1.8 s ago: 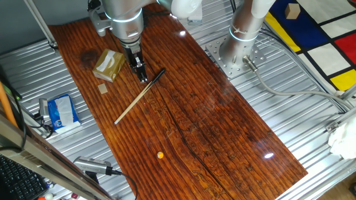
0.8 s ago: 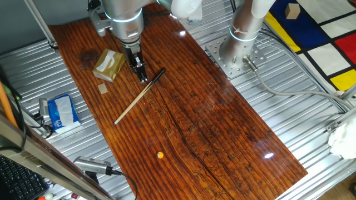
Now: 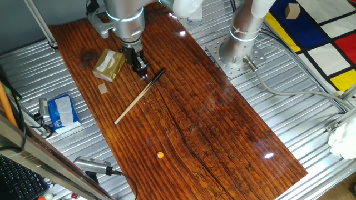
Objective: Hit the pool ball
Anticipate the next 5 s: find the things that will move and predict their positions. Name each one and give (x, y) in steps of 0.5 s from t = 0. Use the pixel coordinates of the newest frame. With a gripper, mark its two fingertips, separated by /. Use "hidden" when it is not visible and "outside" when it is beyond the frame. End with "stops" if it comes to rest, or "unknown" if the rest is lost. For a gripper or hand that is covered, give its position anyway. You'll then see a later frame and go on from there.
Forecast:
gripper: (142, 79)/(133, 68) (139, 75)/(136, 73) (137, 74)/(137, 74) (138, 75)/(138, 75) (138, 76)/(138, 76) (138, 77)/(138, 77) (140, 81)/(140, 81) (142, 80)/(142, 80) (146, 81)/(146, 81) stops

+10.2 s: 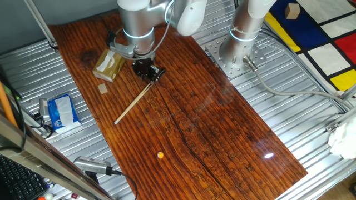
small wooden pool cue with black handle: (141, 96) (141, 96) (141, 96) (140, 96) (139, 96) (140, 96) (141, 97) (143, 99) (145, 102) (146, 105) (147, 109)
gripper: (151, 83)/(144, 80) (151, 85)/(144, 82) (151, 86)/(144, 83) (150, 86)/(145, 84) (150, 86)/(146, 85) (149, 86)/(146, 85) (149, 85)/(146, 84) (148, 87)/(145, 86) (148, 87)/(145, 87) (148, 90)/(144, 90) (147, 92)/(144, 92)

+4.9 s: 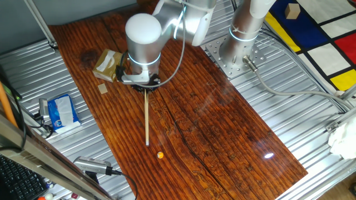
small wooden pool cue with black handle: (146, 109) (148, 108) (148, 110) (148, 111) (149, 111) (148, 115) (149, 117) stops
small orange and white pool ball: (160, 155) (160, 155) (160, 155) (160, 155) (160, 155) (160, 155) (163, 155) (168, 154) (172, 152) (171, 150) (170, 149)
gripper: (147, 92)/(144, 93) (147, 92)/(144, 92) (147, 92)/(144, 93) (146, 95)/(143, 96) (146, 95)/(143, 96) (146, 98)/(142, 99) (145, 102)/(142, 103) stops

